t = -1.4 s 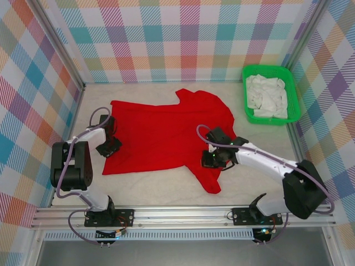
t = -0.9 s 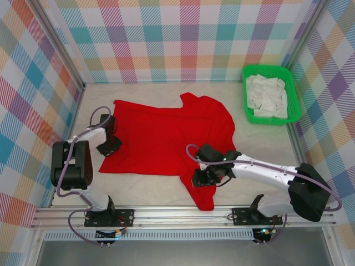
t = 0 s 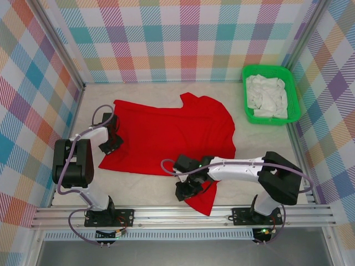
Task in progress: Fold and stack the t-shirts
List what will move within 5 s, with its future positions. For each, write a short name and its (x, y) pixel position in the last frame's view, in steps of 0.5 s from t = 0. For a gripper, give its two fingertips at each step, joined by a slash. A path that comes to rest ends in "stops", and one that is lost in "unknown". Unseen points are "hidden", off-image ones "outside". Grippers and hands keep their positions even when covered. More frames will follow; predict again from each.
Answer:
red t-shirt: (175, 143) (175, 143) (175, 143) (180, 144) (187, 145) (187, 147) (186, 149) (185, 151) stops
robot's left gripper: (113, 150)/(114, 149) (115, 150)/(116, 150) (116, 147)/(117, 147) (123, 145)/(124, 144) (128, 154)/(129, 153) (126, 122)/(128, 121) (135, 133)/(136, 132) (129, 138)/(130, 137) (128, 129)/(130, 128) (144, 135)/(146, 135) (145, 136)/(146, 136)
robot's right gripper: (180, 199)/(182, 198) (206, 164)/(212, 165) (224, 159)/(229, 162) (230, 156)/(236, 160) (240, 152)/(246, 156) (224, 124)/(231, 128) (208, 128)/(215, 131) (204, 136)/(211, 139) (210, 93)/(218, 95) (211, 104)/(219, 105) (213, 106)/(213, 106)

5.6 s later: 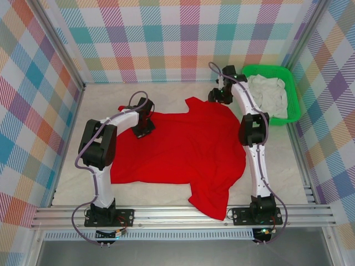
red t-shirt: (183, 152) (183, 152) (182, 153) (182, 155) (182, 157) (182, 157) (182, 154) (182, 140) stops
robot's right gripper: (210, 102)/(219, 103) (210, 107)/(210, 107) (211, 99)/(211, 99) (205, 127)/(205, 127) (203, 135)/(209, 136) (206, 127)/(213, 128) (207, 128)/(208, 128) (215, 85)/(215, 85) (217, 94)/(225, 91) (222, 107)/(229, 107) (224, 142)/(224, 142)

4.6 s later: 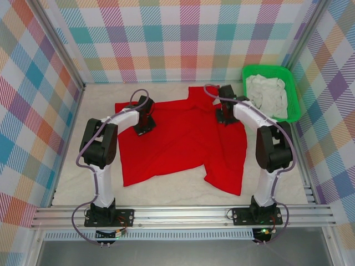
red t-shirt: (184, 137) (181, 139) (179, 140) (179, 140) (179, 140) (176, 141) (172, 142) (171, 142) (169, 141) (169, 141) (172, 137)
robot's left gripper: (147, 131)/(147, 131) (145, 130)/(145, 130) (138, 125)/(138, 125) (154, 126)/(155, 126) (189, 130)/(189, 130) (193, 135)/(194, 135) (186, 140)/(186, 140) (183, 138)/(183, 138) (183, 137)/(183, 137) (183, 137)/(183, 137) (188, 131)/(189, 130)
robot's right gripper: (222, 120)/(225, 120) (223, 145)/(224, 145) (217, 154)/(217, 154) (217, 112)/(223, 113) (212, 95)/(217, 97) (208, 98)/(211, 101) (214, 95)/(218, 97) (219, 94)/(221, 95) (214, 94)/(214, 95) (211, 106)/(211, 106) (221, 100)/(221, 100)

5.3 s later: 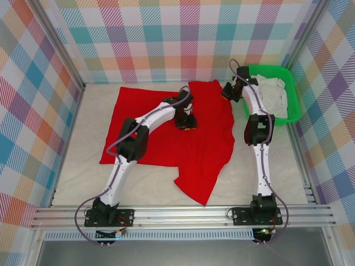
red t-shirt: (175, 132) (174, 132) (174, 132) (183, 133) (186, 134) (186, 134) (185, 125) (186, 120) (188, 118) stops
robot's left gripper: (188, 129)/(193, 128) (167, 116)/(173, 115) (124, 143)/(130, 140) (119, 141)/(126, 138) (125, 148)/(129, 147) (131, 155)/(133, 154) (128, 145)/(130, 145) (129, 135)/(129, 135) (132, 110)/(132, 110) (130, 131)/(130, 131) (127, 124)/(128, 124)
robot's right gripper: (222, 96)/(222, 96) (214, 103)/(215, 103) (216, 162)/(216, 162) (232, 157)/(232, 157) (233, 151)/(233, 151) (230, 156)/(230, 156) (231, 141)/(231, 142) (229, 132)/(229, 132) (221, 98)/(221, 98) (217, 112)/(217, 112) (216, 117)/(216, 117)

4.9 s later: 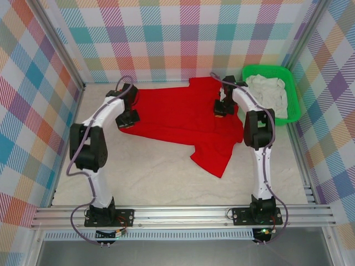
red t-shirt: (189, 118) (186, 120) (184, 121) (182, 123) (181, 123) (180, 124) (179, 128) (179, 132) (179, 131) (179, 127) (179, 119)
robot's left gripper: (129, 126)/(129, 126) (126, 140)/(128, 140) (118, 140)/(129, 139) (120, 163)/(132, 160) (128, 161)/(133, 160) (124, 158)/(124, 158) (116, 158)/(121, 158) (110, 157)/(119, 156) (130, 153)/(131, 153) (129, 152)/(129, 152) (128, 137)/(128, 137)
robot's right gripper: (216, 116)/(216, 116) (215, 116)/(215, 116) (214, 123)/(214, 123) (201, 139)/(207, 138) (196, 159)/(202, 158) (204, 162)/(204, 162) (210, 168)/(210, 168) (206, 175)/(212, 174) (211, 156)/(211, 156) (215, 148)/(215, 148) (214, 138)/(214, 138)

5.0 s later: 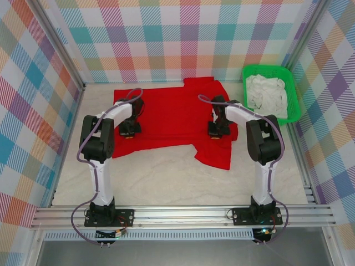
red t-shirt: (179, 119) (179, 120) (179, 120) (179, 125) (179, 134) (180, 137) (180, 139) (180, 141) stops
robot's left gripper: (128, 137)/(128, 137) (125, 114)/(128, 113) (135, 111)/(135, 111) (135, 112)/(135, 112) (133, 127)/(133, 127) (132, 126)/(132, 126) (132, 117)/(132, 117) (133, 119)/(133, 119) (130, 119)/(132, 118) (114, 113)/(116, 112) (115, 114)/(121, 111)
robot's right gripper: (214, 138)/(214, 138) (211, 119)/(212, 119) (215, 103)/(215, 103) (216, 113)/(217, 113) (221, 128)/(221, 128) (220, 116)/(220, 116) (215, 107)/(216, 107) (217, 118)/(217, 118) (219, 119)/(220, 119) (218, 127)/(220, 128) (218, 136)/(220, 137)

